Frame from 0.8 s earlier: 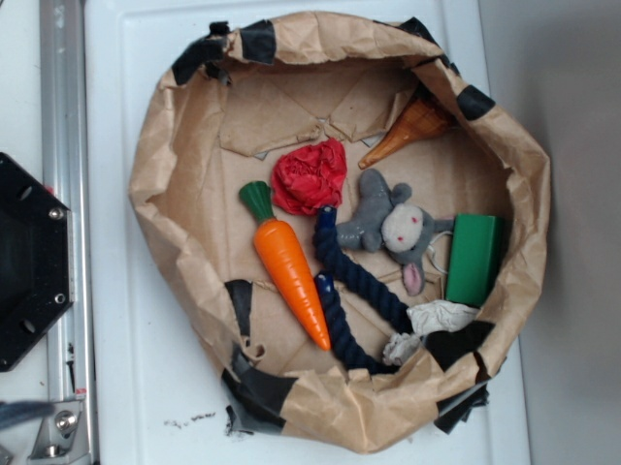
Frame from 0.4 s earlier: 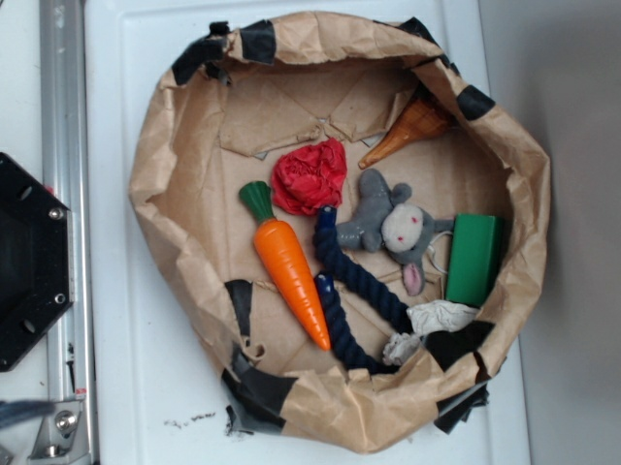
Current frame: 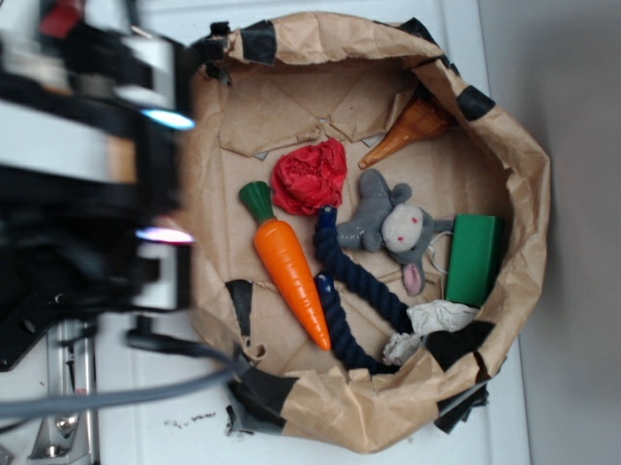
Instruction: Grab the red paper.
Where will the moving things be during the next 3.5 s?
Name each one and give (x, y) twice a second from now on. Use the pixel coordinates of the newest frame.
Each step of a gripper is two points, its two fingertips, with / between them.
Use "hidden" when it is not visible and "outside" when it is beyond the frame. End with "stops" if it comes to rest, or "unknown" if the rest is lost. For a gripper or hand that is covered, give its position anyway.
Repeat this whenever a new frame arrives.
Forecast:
crumpled red paper: (310, 177) (300, 175) (295, 174) hidden hidden (319, 171) (271, 171) (210, 176)
orange toy carrot: (286, 264) (285, 264) (284, 264) (284, 264) (253, 251) (221, 238) (221, 238) hidden
black robot gripper: (180, 122)/(179, 235) (269, 141)/(248, 218) (316, 152)/(284, 205) (300, 149)/(270, 199) (319, 154)/(295, 195) (337, 157)/(318, 191) (289, 147)/(276, 195) (223, 139)/(223, 208)

